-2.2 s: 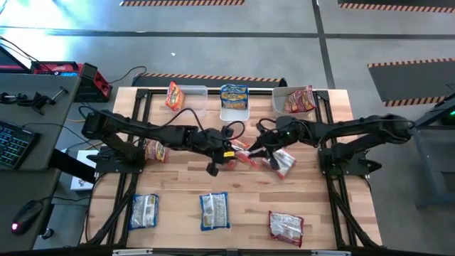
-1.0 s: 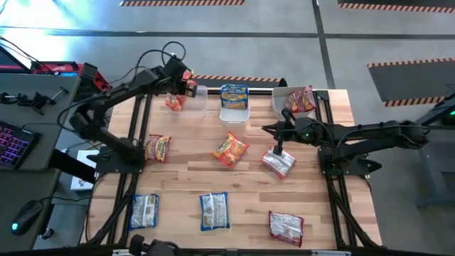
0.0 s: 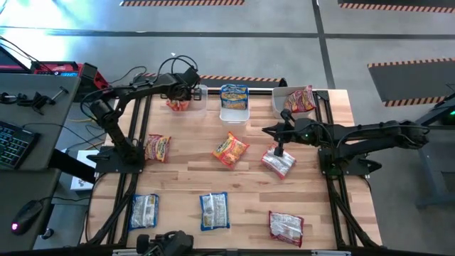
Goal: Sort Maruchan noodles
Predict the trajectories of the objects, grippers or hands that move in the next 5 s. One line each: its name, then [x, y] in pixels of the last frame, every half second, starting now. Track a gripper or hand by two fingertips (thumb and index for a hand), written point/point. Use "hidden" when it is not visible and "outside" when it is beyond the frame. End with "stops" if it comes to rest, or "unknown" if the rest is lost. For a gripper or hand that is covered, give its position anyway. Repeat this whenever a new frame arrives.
robot's left gripper: [182, 95]/[184, 95] [180, 94]/[187, 95] [183, 93]/[189, 94] [187, 96]/[187, 96] [179, 98]/[180, 98] [176, 99]/[180, 99] [169, 93]/[175, 95] [165, 92]/[172, 94] [174, 90]/[180, 93] [213, 137]/[215, 143] [210, 159]/[210, 165]

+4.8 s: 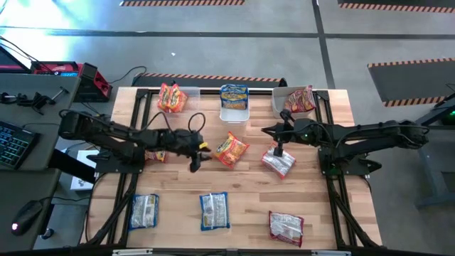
blue noodle packet: [215, 211] [215, 211] [215, 211] [215, 211] [214, 211] [221, 191] [231, 165] [235, 134] [237, 121] [243, 123] [249, 125]
robot's left gripper: [211, 152]/[212, 158] [208, 167]/[208, 173] [205, 178]/[205, 186] [208, 193]/[206, 202] [207, 198]/[206, 202] [211, 193]/[211, 193] [230, 162]/[230, 162] [235, 130]/[235, 130] [238, 117]/[238, 117] [239, 119]/[239, 119] [232, 120]/[232, 126]
robot's right gripper: [261, 130]/[261, 129] [257, 132]/[258, 129] [256, 134]/[258, 126] [256, 134]/[258, 126] [256, 134]/[258, 126] [255, 135]/[257, 126] [248, 150]/[251, 137] [245, 142]/[251, 129] [240, 134]/[249, 122] [237, 123]/[241, 117] [243, 118]/[244, 117]

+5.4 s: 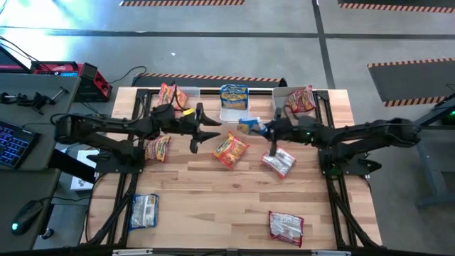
blue noodle packet: [253, 127] [254, 126] [255, 126] [255, 123] [246, 109] [237, 95] [236, 100] [235, 103] [234, 105] stops
human hand: outside outside outside outside outside outside [210, 249]/[209, 242] [211, 248]/[211, 241] [214, 246]/[213, 238] [219, 241]/[217, 233] [222, 242]/[220, 235]
robot's left gripper: [222, 125]/[221, 133] [238, 121]/[237, 134] [254, 121]/[253, 133] [253, 126]/[252, 132] [239, 113]/[239, 116] [228, 97]/[228, 100] [228, 102]/[227, 105] [229, 104]/[229, 106] [232, 101]/[232, 106] [236, 92]/[236, 96] [238, 89]/[238, 95]
robot's right gripper: [252, 127]/[252, 127] [256, 128]/[256, 128] [256, 128]/[256, 128] [256, 127]/[256, 126] [256, 123]/[258, 114] [260, 119]/[261, 117] [260, 118]/[260, 118] [260, 118]/[260, 118] [261, 119]/[261, 119] [263, 117]/[265, 114] [262, 118]/[265, 114]

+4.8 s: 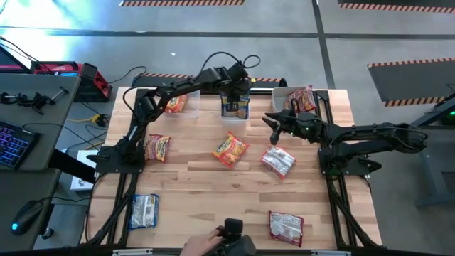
orange noodle packet: [231, 150] [231, 150] [231, 150] [231, 150] [232, 150] [237, 150] [237, 150] [219, 134] [192, 103] [183, 98] [181, 100]
human hand: [223, 238]/[220, 230] [221, 249]/[220, 242] outside outside outside outside outside outside outside outside outside
robot's left gripper: [238, 92]/[238, 97] [242, 89]/[243, 94] [241, 108]/[242, 110] [227, 136]/[227, 138] [220, 144]/[222, 147] [226, 143]/[229, 148] [232, 147]/[232, 148] [221, 135]/[221, 135] [191, 101]/[191, 101] [180, 90]/[180, 90] [182, 93]/[182, 93]
robot's right gripper: [262, 118]/[265, 114] [263, 117]/[265, 114] [261, 119]/[261, 118] [258, 120]/[258, 120] stops

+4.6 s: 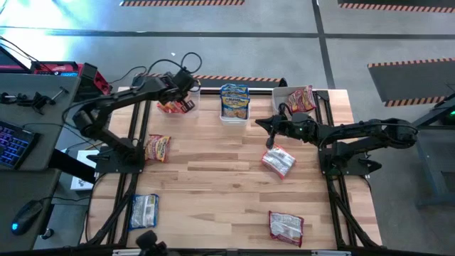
robot's left gripper: [182, 91]/[182, 91] [182, 92]/[182, 92] [183, 93]/[183, 93] [183, 100]/[183, 100] [182, 96]/[184, 99] [185, 92]/[188, 96] [203, 118]/[206, 123] [205, 126]/[206, 131] stops
robot's right gripper: [255, 121]/[255, 121] [255, 121]/[255, 121] [255, 121]/[255, 121] [255, 122]/[255, 121] [255, 122]/[255, 121] [255, 122]/[255, 121] [258, 137]/[258, 136] [280, 196]/[281, 195] [277, 239]/[281, 226] [275, 231]/[276, 226] [269, 210]/[269, 210]

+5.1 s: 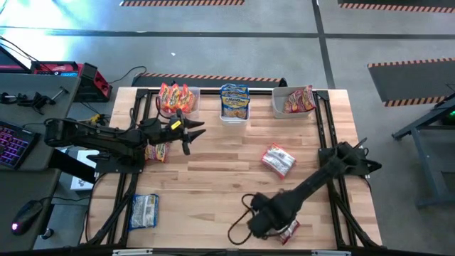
dark red noodle packet: [279, 224] [273, 216] [267, 208] [260, 200] [247, 173] [245, 160] [243, 164] [242, 163] [242, 158] [242, 152] [244, 150]
robot's left gripper: [205, 124]/[206, 130] [205, 126]/[206, 131] [205, 126]/[206, 131] [206, 126]/[206, 132] [211, 134]/[211, 140] [230, 144]/[227, 151] [242, 157]/[235, 164] [238, 160]/[235, 163] [235, 151]/[235, 151] [239, 147]/[239, 147] [242, 147]/[242, 148]
robot's right gripper: [270, 216]/[271, 216] [268, 233]/[279, 225] [270, 226]/[275, 222] [259, 204]/[259, 204] [250, 175]/[250, 175] [249, 162]/[249, 162] [249, 166]/[249, 166] [246, 165]/[246, 165] [258, 162]/[259, 155] [258, 146]/[262, 134] [248, 152]/[250, 141]

